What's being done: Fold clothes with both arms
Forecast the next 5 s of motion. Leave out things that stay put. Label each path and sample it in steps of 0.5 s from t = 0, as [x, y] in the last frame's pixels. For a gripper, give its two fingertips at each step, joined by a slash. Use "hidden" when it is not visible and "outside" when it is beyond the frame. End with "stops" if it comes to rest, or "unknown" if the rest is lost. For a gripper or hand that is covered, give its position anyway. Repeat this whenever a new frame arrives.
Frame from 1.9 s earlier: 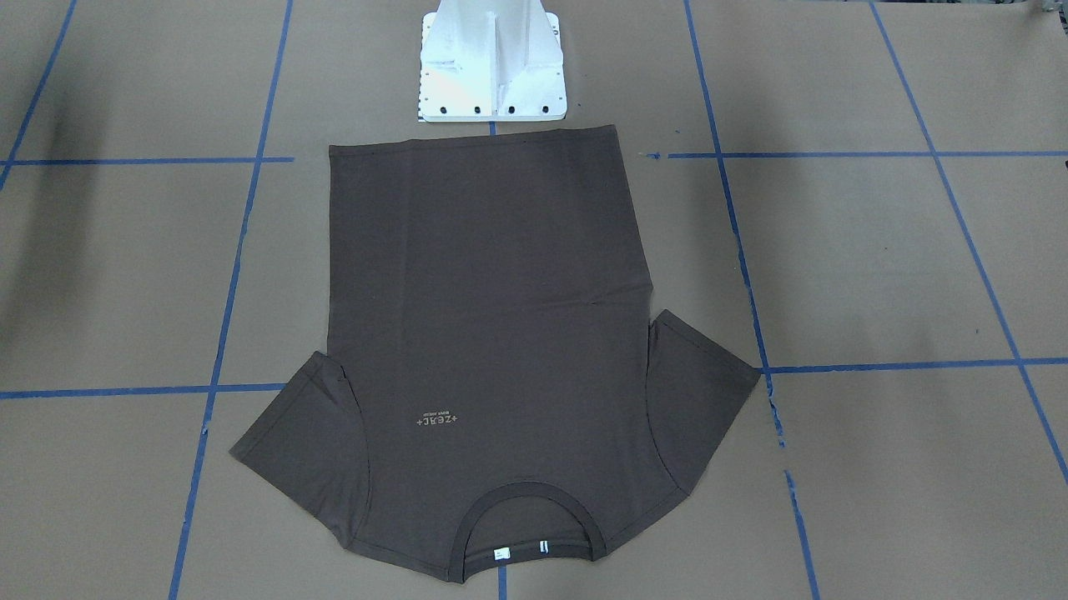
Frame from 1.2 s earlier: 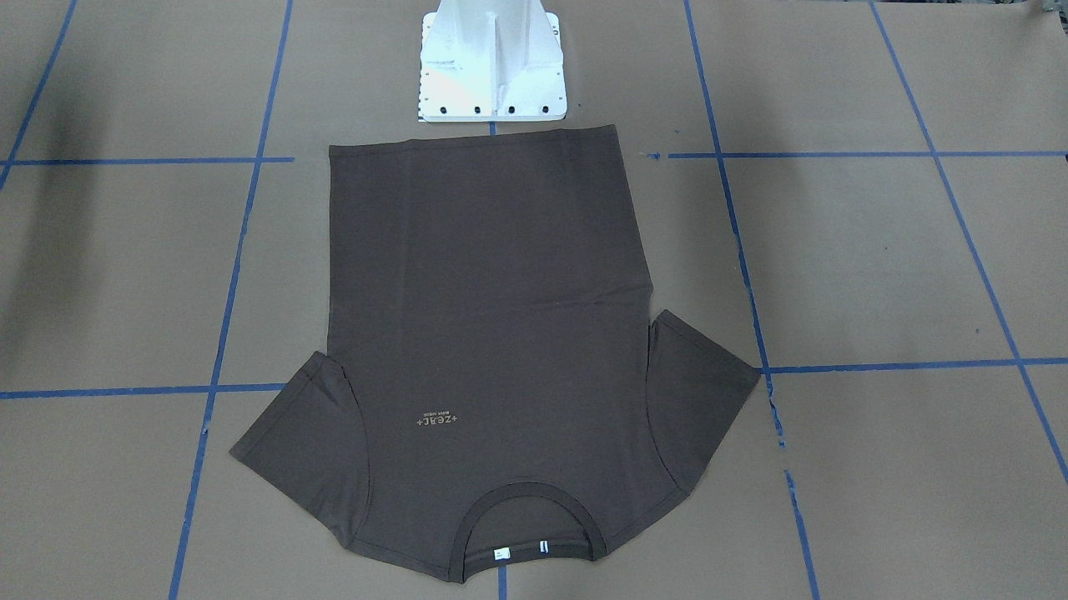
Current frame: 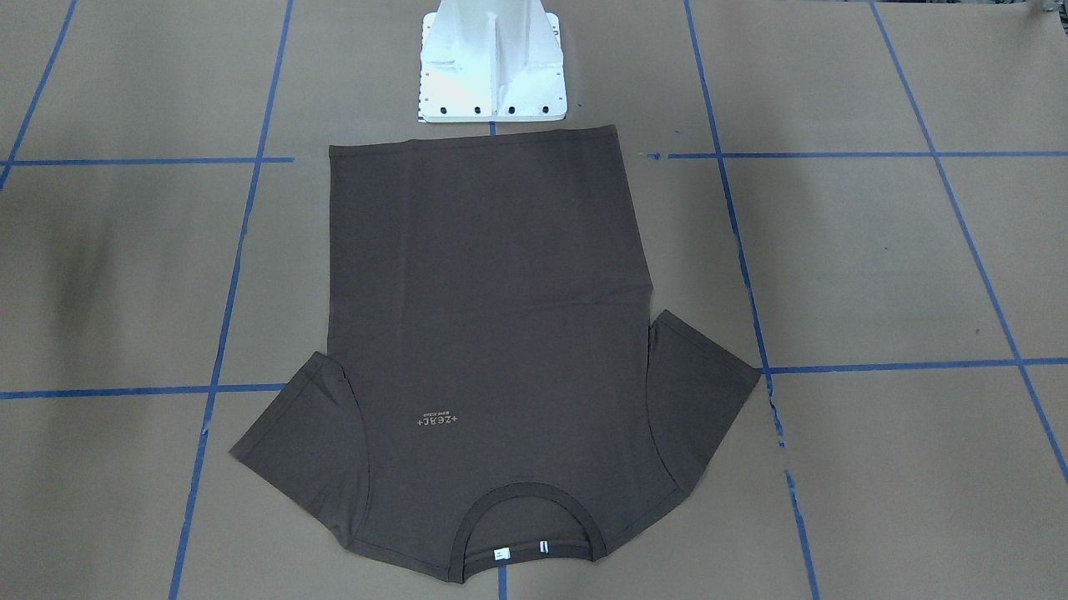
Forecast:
robot's right gripper: outside [154, 419]/[80, 435] [255, 458]/[195, 467] [278, 454]/[222, 460] [279, 452]/[223, 458] [278, 452]/[223, 458] [278, 451]/[223, 457] [274, 454]/[228, 458] [265, 458]/[256, 459] [276, 455]/[276, 455] [363, 440]/[362, 440]

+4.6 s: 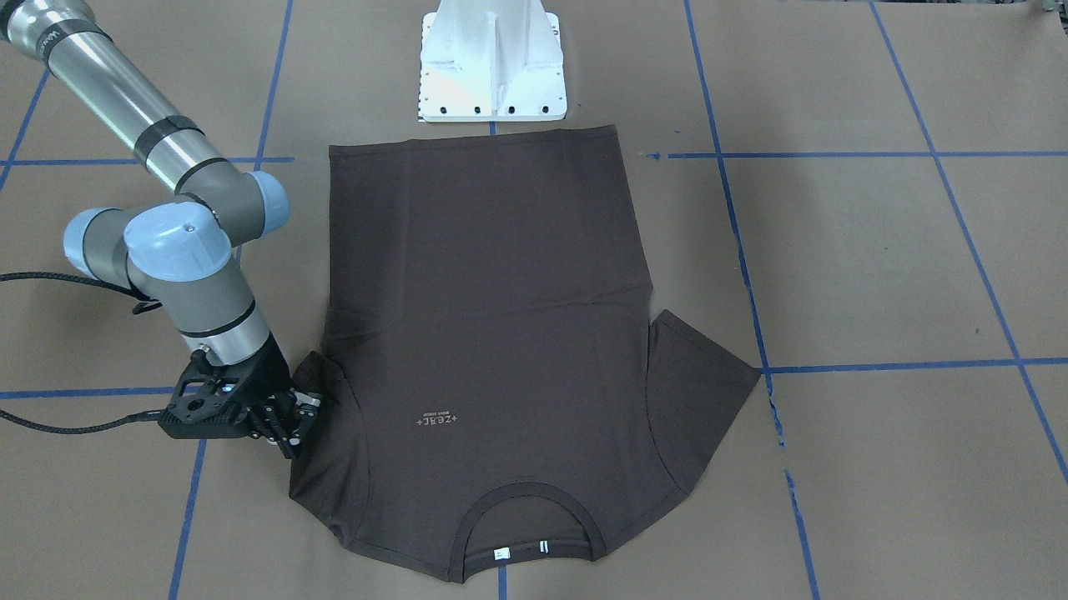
robot's left gripper: outside outside outside outside/[1022, 216] [879, 319]/[812, 289] [808, 358]/[775, 350] [793, 384]/[773, 381] [775, 388]/[756, 385] [765, 383]/[745, 380] stops
robot's right gripper: [292, 453]/[291, 453] [375, 435]/[374, 435] [392, 429]/[387, 429] [382, 430]/[332, 430] [284, 410]/[206, 419] [238, 404]/[159, 416] [233, 404]/[154, 416] stops

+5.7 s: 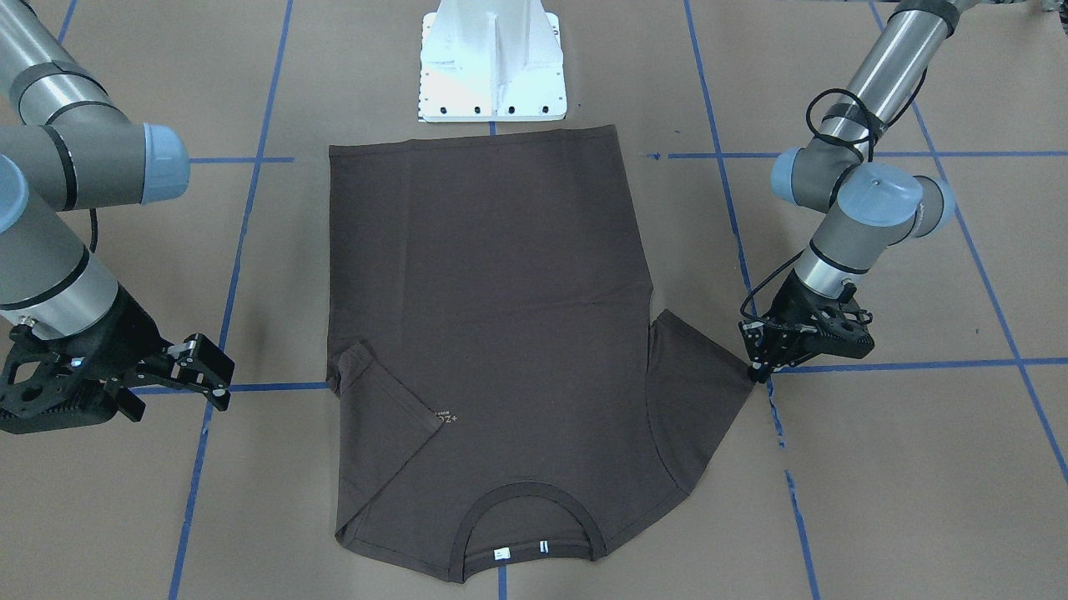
robot's left gripper: [761, 379]/[747, 377] [747, 376]/[746, 376] [703, 372]/[702, 372] [637, 383]/[636, 383] [617, 399]/[616, 399] [622, 381]/[582, 377] [629, 301]/[569, 284] [617, 211]/[563, 194] [620, 146]/[581, 138] [619, 127]/[595, 126] [623, 131]/[600, 131]
robot's right gripper: [225, 403]/[147, 414] [225, 403]/[146, 413] [226, 402]/[147, 412] [230, 400]/[151, 411] [233, 400]/[155, 411] [236, 396]/[159, 407] [280, 317]/[211, 325] [311, 218]/[252, 221] [323, 160]/[271, 160] [326, 151]/[274, 151] [326, 150]/[273, 151]

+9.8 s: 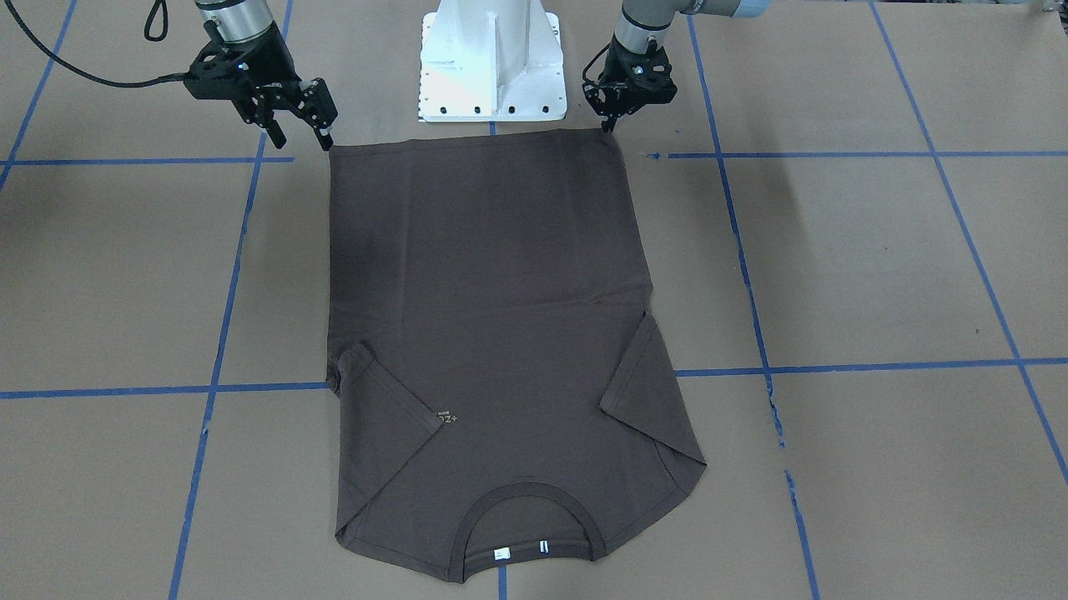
dark brown T-shirt: [499, 350] [499, 350] [499, 350] [499, 350] [499, 350] [499, 350] [499, 350] [499, 350] [499, 350] [489, 265] [487, 267]
robot's left gripper: [607, 131]/[606, 131] [606, 133]/[606, 133] [607, 136]/[606, 136] [606, 135]/[605, 135] [607, 136]/[606, 136] [607, 136]/[606, 136] [607, 136]/[606, 136] [606, 134]/[605, 134] [609, 122]/[609, 122] [629, 35]/[628, 35] [628, 53]/[627, 53]
robot's right gripper: [331, 147]/[288, 144] [345, 139]/[304, 136] [347, 147]/[314, 145] [347, 149]/[315, 146] [350, 150]/[319, 147] [355, 151]/[325, 149] [353, 152]/[326, 150] [341, 153]/[338, 153] [341, 137]/[340, 137] [321, 41]/[320, 41] [318, 44]/[317, 44]

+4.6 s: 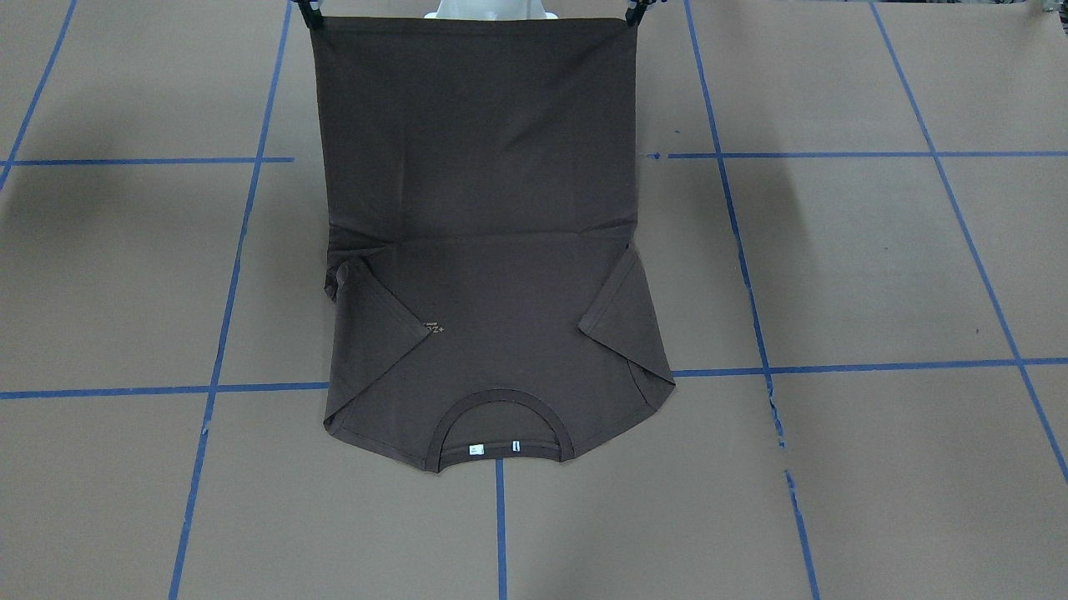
dark brown T-shirt: [486, 240] [488, 276] [490, 311] [492, 337] stops
robot's left gripper: [632, 26]/[631, 26] [629, 75]/[628, 75] [663, 173]/[661, 173] [676, 268]/[675, 268] [671, 333]/[670, 333] [670, 362]/[669, 362] [668, 365]/[662, 365] [700, 323]/[642, 315] [698, 255]/[646, 247] [657, 237]/[638, 235] [644, 228]/[626, 226]
robot's right gripper: [318, 28]/[316, 28] [320, 62]/[318, 62] [298, 156]/[296, 155] [305, 267]/[303, 267] [324, 372]/[322, 371] [318, 394]/[316, 393] [323, 394]/[312, 390] [347, 387]/[287, 377] [345, 377]/[277, 369] stops

